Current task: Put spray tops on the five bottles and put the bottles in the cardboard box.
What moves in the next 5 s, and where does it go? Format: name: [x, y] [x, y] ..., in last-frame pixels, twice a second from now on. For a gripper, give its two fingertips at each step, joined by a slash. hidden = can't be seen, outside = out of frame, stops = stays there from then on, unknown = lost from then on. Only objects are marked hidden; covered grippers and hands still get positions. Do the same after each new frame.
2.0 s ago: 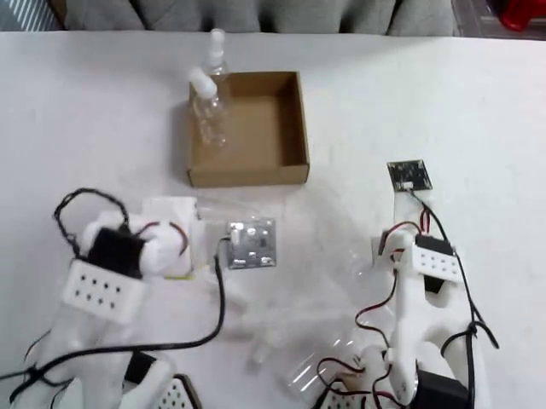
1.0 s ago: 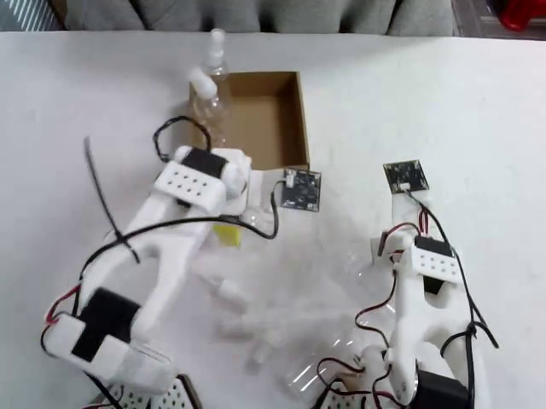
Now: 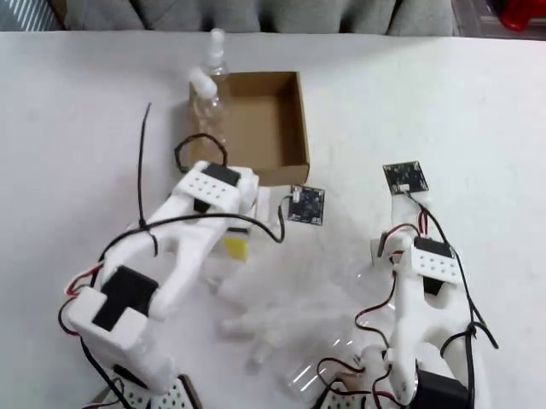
clear plastic bottle: [218, 213] [221, 216] [237, 203] [185, 199] [111, 218] [98, 217] [85, 216] [80, 216] stops
left gripper: [241, 201]/[244, 258] [239, 203]/[242, 248] [238, 189]/[263, 223] [173, 189]/[207, 212] [94, 212]/[139, 210] [81, 213]/[126, 207] [69, 213]/[112, 204] [64, 213]/[107, 203] stops
right gripper: [396, 266]/[411, 264] [396, 266]/[411, 264] [396, 266]/[411, 264] [396, 266]/[411, 264] [398, 257]/[415, 256] [336, 281]/[352, 266] [274, 304]/[290, 277] [241, 310]/[257, 279] [238, 305]/[251, 278] [250, 302]/[258, 278] [262, 298]/[265, 278]

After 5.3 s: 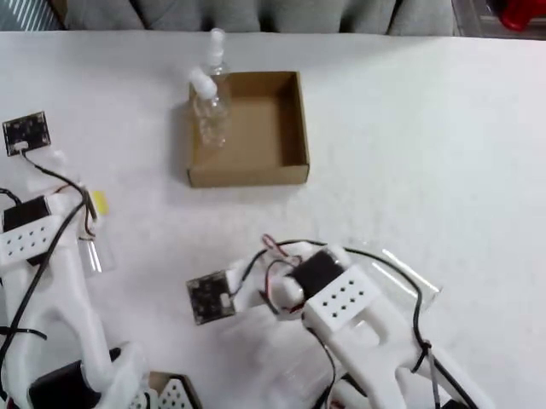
clear plastic bottle: [80, 216] [80, 216] [80, 216] [80, 216] [80, 216] [83, 210] [129, 190] [175, 169] [191, 178] [197, 190] [198, 192]
white spray top: [249, 322] [249, 322] [249, 322] hidden hidden [273, 285] [340, 219] [408, 152] [374, 80] [287, 64] [212, 86]
left gripper: [64, 213]/[106, 203] [64, 213]/[106, 203] [64, 213]/[106, 203] [64, 213]/[106, 203] [64, 213]/[106, 203] [66, 206]/[108, 196] [108, 182]/[154, 181] [150, 157]/[200, 166] [168, 161]/[221, 171] [179, 169]/[231, 179] [179, 170]/[231, 181]
right gripper: [270, 296]/[269, 278] [271, 302]/[271, 275] [267, 315]/[265, 282] [256, 340]/[247, 307] [253, 334]/[248, 314] [270, 290]/[283, 273] [330, 217]/[352, 212] [391, 145]/[421, 151] [347, 73]/[391, 79] [248, 64]/[310, 58] [180, 86]/[231, 70]

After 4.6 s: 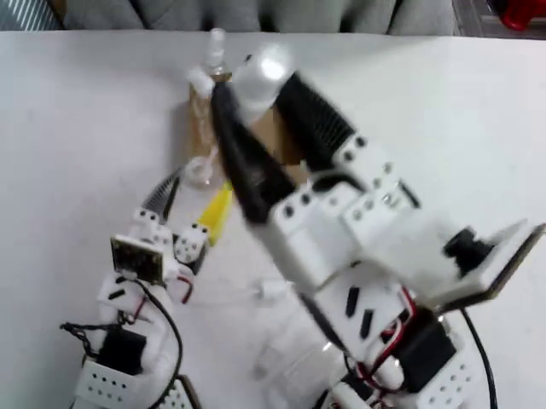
clear plastic bottle: [198, 192] [198, 192] [198, 192] [198, 192] [198, 192] [198, 192] [198, 192] [198, 192] [198, 192] [189, 190] [183, 176]
white spray top: [262, 78] [199, 88] [198, 87] [198, 103] [198, 131] [203, 151] [208, 154] [203, 154] [198, 157] [185, 151] [170, 132]
left gripper: [180, 170]/[231, 181] [179, 170]/[231, 181] [180, 169]/[231, 181] [181, 169]/[231, 181] [181, 169]/[232, 180] [181, 169]/[232, 179] [180, 168]/[231, 179] [181, 167]/[231, 181] [182, 167]/[230, 181] [170, 168]/[219, 178] [160, 157]/[209, 162]
right gripper: [220, 82]/[286, 71] [170, 87]/[217, 70] [172, 85]/[213, 67] [175, 101]/[210, 84] [178, 134]/[209, 118] [180, 150]/[215, 128] [189, 137]/[225, 112] [209, 125]/[226, 116] [217, 121]/[226, 118] [246, 174]/[256, 171] [247, 223]/[256, 219]

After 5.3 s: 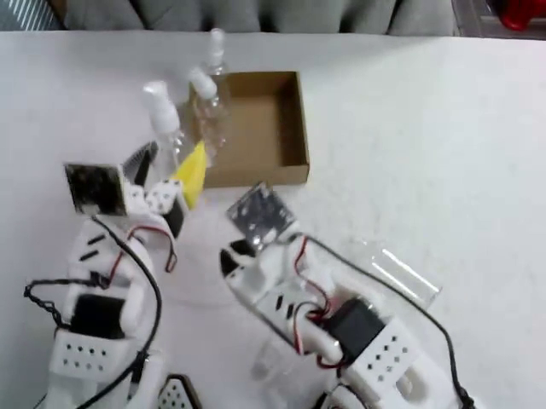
clear plastic bottle: [180, 157] [193, 150] [198, 172] [193, 192] [193, 188] [193, 163] [202, 127] [205, 116] [203, 122] [205, 130] [206, 137]
white spray top: [161, 108] [169, 102] [179, 126] [174, 156] [168, 162] [163, 140] [177, 100] [188, 82] [191, 85] [193, 92] [195, 100]
left gripper: [155, 141]/[203, 141] [168, 138]/[212, 133] [173, 159]/[222, 160] [167, 178]/[220, 182] [162, 177]/[217, 178] [155, 152]/[215, 150] [170, 114]/[225, 114] [181, 101]/[229, 101] [182, 108]/[225, 106] [184, 116]/[227, 114] [185, 125]/[228, 122]
right gripper: [222, 249]/[230, 243] [185, 258]/[192, 247] [180, 255]/[189, 244] [185, 257]/[194, 243] [204, 254]/[212, 244] [257, 245]/[265, 241] [287, 232]/[295, 229] [288, 226]/[296, 223] stops

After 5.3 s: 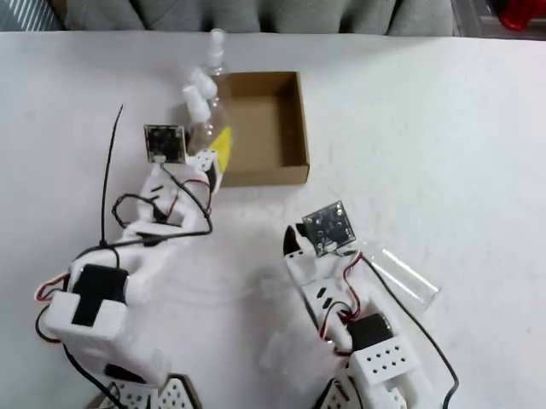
white spray top: [196, 104] [198, 102] [201, 111] [203, 117] stops
left gripper: [186, 130]/[229, 127] [187, 129]/[231, 126] [190, 135]/[239, 133] [189, 150]/[241, 149] [183, 177]/[235, 180] [177, 203]/[229, 210] [164, 225]/[187, 228] [158, 236]/[168, 236] [159, 239]/[170, 240] stops
right gripper: [288, 225]/[297, 223] [288, 225]/[297, 223] [288, 225]/[297, 223] [288, 225]/[297, 223] [288, 225]/[297, 223] [288, 225]/[297, 223] [304, 231]/[313, 228] [348, 247]/[360, 241] [395, 266]/[423, 245] [387, 270]/[420, 247] [382, 275]/[418, 251]

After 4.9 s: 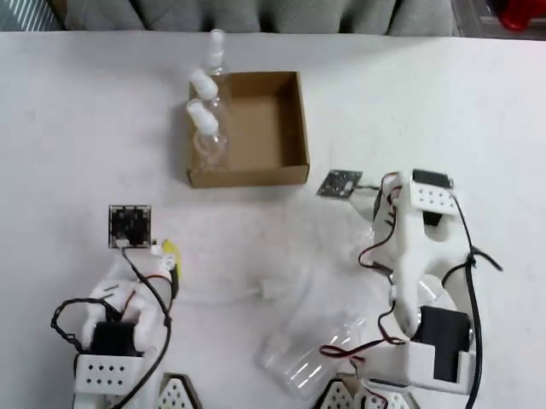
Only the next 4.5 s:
clear plastic bottle: [404, 271] [407, 273] [440, 265] [467, 261] [478, 263] [481, 266] [478, 269] [485, 269] hidden hidden
left gripper: [154, 239]/[165, 239] [154, 239]/[165, 239] [154, 239]/[165, 239] [154, 239]/[165, 239] [154, 239]/[165, 239] [154, 239]/[165, 239] [154, 239]/[165, 239] [154, 239]/[165, 239] [140, 248]/[151, 248] [125, 264]/[136, 266]
right gripper: [381, 273]/[418, 249] [384, 277]/[420, 254] [417, 265]/[455, 247] [445, 259]/[484, 244] [456, 263]/[495, 246] [459, 266]/[497, 249] [456, 268]/[495, 251] [463, 264]/[504, 251] [452, 267]/[507, 264] [411, 262]/[467, 273]

